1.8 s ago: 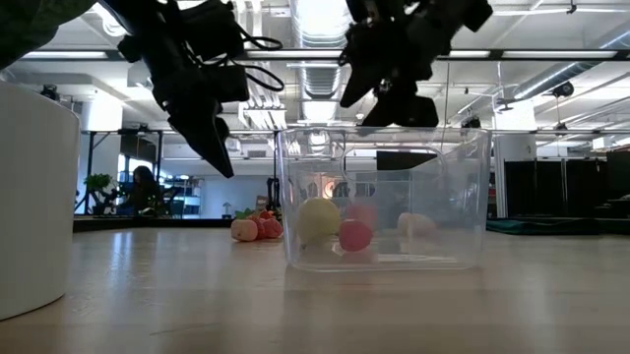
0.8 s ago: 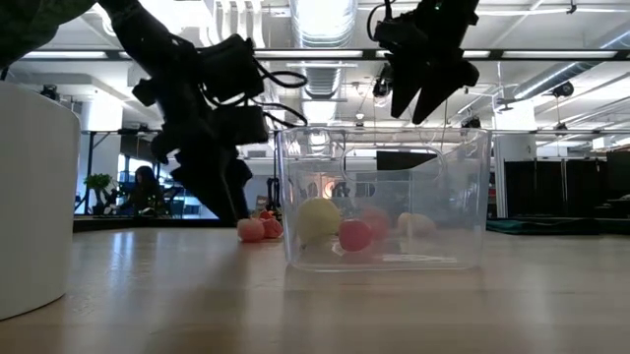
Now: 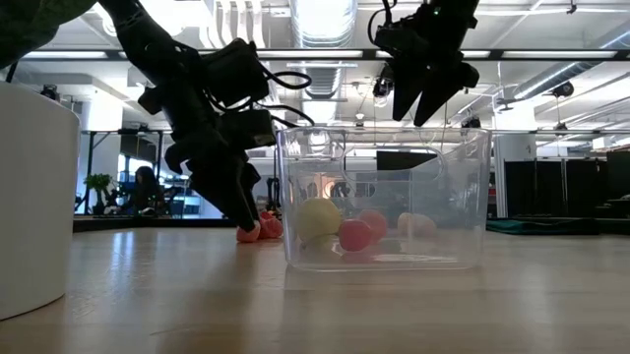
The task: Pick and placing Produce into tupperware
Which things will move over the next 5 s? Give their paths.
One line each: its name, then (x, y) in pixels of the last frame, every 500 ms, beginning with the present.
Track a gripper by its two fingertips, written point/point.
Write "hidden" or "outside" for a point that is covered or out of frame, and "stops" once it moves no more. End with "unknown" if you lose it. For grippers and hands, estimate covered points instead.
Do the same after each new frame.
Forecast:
clear plastic container: (384, 199) (384, 199) (384, 199) (374, 199) (362, 199) (350, 200) stops
pale yellow pear: (318, 220) (318, 220) (318, 220) (312, 220) (304, 219) (296, 218) (294, 218) (294, 218) (294, 218) (294, 218) (303, 219)
red cherry: (354, 235) (354, 235) (354, 235) (345, 234) (334, 234) (323, 233) (321, 233) (321, 233) (321, 233) (321, 233) hidden
small peach-coloured fruit: (248, 230) (256, 209) (299, 161) (320, 171) (336, 196) (351, 220) (354, 225) (354, 225) (354, 225) (354, 225) hidden
yellow banana bunch: (416, 225) (416, 225) (416, 225) (415, 225) (414, 225) (413, 225) (412, 225) (412, 225) (409, 221) (374, 94) (367, 161)
robot's left gripper: (255, 232)/(248, 231) (264, 216)/(261, 215) (304, 144)/(298, 141) (319, 159)/(305, 147) (273, 157)/(262, 149) (241, 75)/(237, 66) (221, 83)/(217, 75) (218, 94)/(215, 85) (218, 94)/(215, 87) (210, 113)/(206, 108) (202, 150)/(193, 144)
robot's right gripper: (397, 123)/(416, 127) (397, 122)/(416, 127) (397, 108)/(417, 114) (413, 113)/(434, 116) (432, 130)/(459, 131) (418, 173)/(445, 178) (408, 212)/(435, 214) (398, 235)/(423, 234) (397, 217)/(411, 219) (353, 92)/(369, 110) (287, 96)/(313, 126)

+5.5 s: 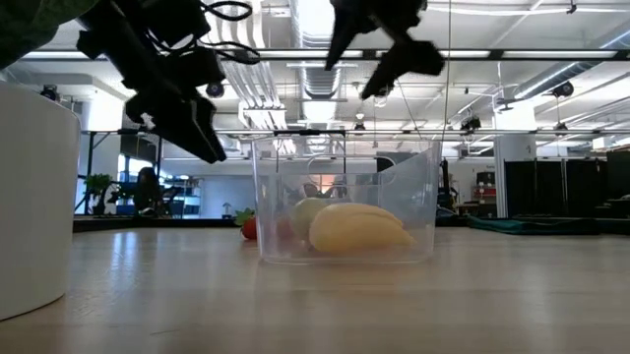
red strawberry: hidden hidden hidden hidden (250, 225) (248, 209) (279, 124) (304, 147) (320, 160) hidden hidden
robot's left gripper: (225, 159)/(216, 161) (248, 190)/(243, 194) (264, 213)/(259, 217) (262, 219)/(258, 224) (255, 223)/(253, 227) (254, 209)/(252, 211) (290, 123)/(287, 116) (303, 119)/(295, 107) (325, 181)/(334, 158) (295, 140)/(305, 116) (260, 155)/(265, 138)
robot's right gripper: (333, 73)/(366, 99) (412, 48)/(442, 67) (439, 80)/(469, 94) (453, 92)/(481, 103) (460, 91)/(487, 105) (461, 94)/(488, 107) (458, 95)/(486, 108) (456, 92)/(487, 109) (458, 90)/(484, 110) (432, 105)/(454, 124) (403, 171)/(417, 178)

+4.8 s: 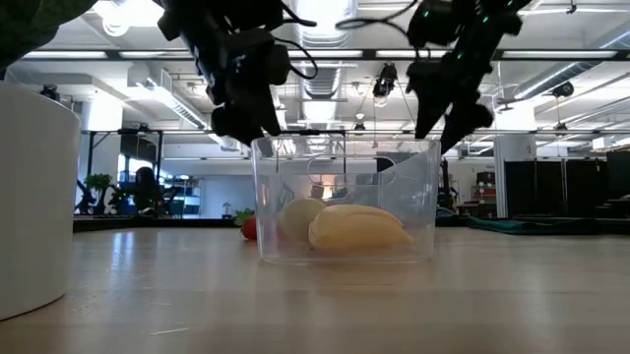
robot's left gripper: (267, 154)/(274, 135) (255, 157)/(260, 145) (250, 162)/(254, 152) (248, 165)/(253, 156) (248, 165)/(253, 156) (248, 165)/(253, 156) (248, 165)/(253, 156) (240, 169)/(243, 162) (226, 175)/(229, 169) (231, 172)/(235, 167) (232, 196)/(236, 192)
robot's right gripper: (416, 145)/(436, 158) (389, 193)/(393, 195) (372, 214)/(374, 213) (372, 225)/(373, 223) (366, 226)/(367, 223) (364, 225)/(367, 224) (362, 174)/(365, 177) (355, 110)/(353, 124) (352, 107)/(350, 130) (348, 82)/(355, 98) (362, 98)/(373, 109)

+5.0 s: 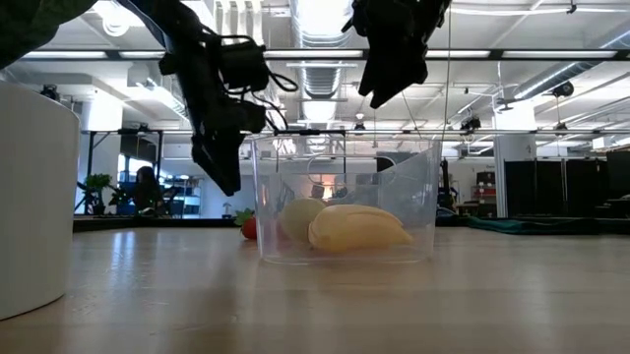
leafy red strawberry: (253, 226) (253, 226) (253, 226) (253, 226) (253, 226) (253, 226) (253, 226) (253, 226) (248, 226) (228, 227) (228, 227)
robot's left gripper: (232, 196)/(236, 192) (254, 204)/(249, 207) (264, 218)/(260, 222) (268, 222)/(266, 225) (268, 205)/(269, 204) (259, 233)/(262, 234) (265, 231)/(267, 232) (282, 223)/(283, 222) (293, 220)/(294, 218) (295, 231)/(297, 230) (296, 232)/(297, 232)
robot's right gripper: (362, 98)/(373, 109) (364, 101)/(375, 111) (364, 103)/(376, 113) (368, 111)/(381, 119) (370, 117)/(384, 125) (370, 117)/(383, 125) (371, 119)/(384, 126) (374, 121)/(387, 128) stops

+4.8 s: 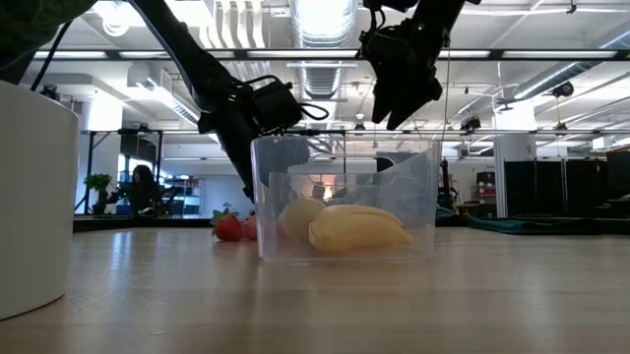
large red fruit: hidden hidden (300, 90) (328, 172) hidden hidden hidden hidden hidden hidden hidden
robot's left gripper: (295, 233)/(295, 233) (298, 208)/(298, 207) (306, 105)/(301, 88) (314, 135)/(319, 115) (267, 152)/(269, 129) (215, 143)/(214, 136) (195, 152)/(197, 152) (195, 157)/(202, 160) (200, 157)/(208, 160) (200, 163)/(208, 167) (200, 165)/(207, 170)
robot's right gripper: (375, 124)/(389, 131) (377, 125)/(390, 132) (385, 126)/(396, 134) (395, 128)/(404, 136) (382, 140)/(392, 147) (362, 180)/(372, 189) (355, 206)/(364, 210) (355, 222)/(357, 222) (352, 232)/(355, 231) (351, 230)/(353, 227) (349, 225)/(353, 224)

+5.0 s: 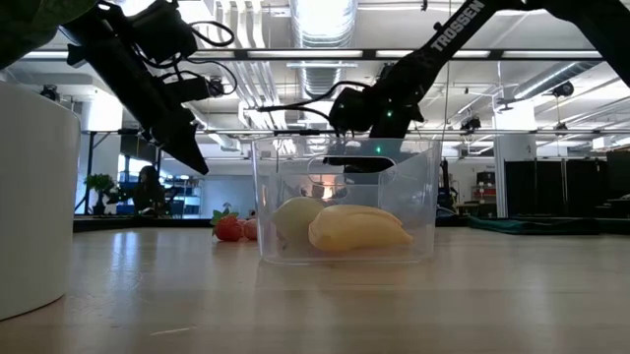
small dark red fruit: hidden (355, 172) (365, 154) hidden hidden hidden hidden hidden hidden hidden hidden
leafy red strawberry: (228, 227) (228, 227) (228, 227) (228, 227) (228, 227) (228, 227) (228, 227) (229, 227) (244, 178) hidden hidden
robot's left gripper: (200, 165)/(207, 170) (203, 163)/(209, 169) (205, 168)/(209, 171) (208, 168)/(207, 172) (205, 173)/(210, 167) (214, 189)/(195, 186) (229, 225)/(212, 231) (233, 234)/(223, 239) (246, 198)/(240, 199) (299, 117)/(290, 105) (305, 124)/(293, 93)
robot's right gripper: (349, 225)/(353, 224) (344, 173)/(348, 177) (359, 152)/(359, 161) (375, 152)/(366, 160) (363, 137)/(357, 154) (389, 85)/(389, 95) (411, 91)/(415, 100) (427, 123)/(431, 129) (422, 121)/(425, 127) (423, 121)/(426, 127) (426, 115)/(428, 123)

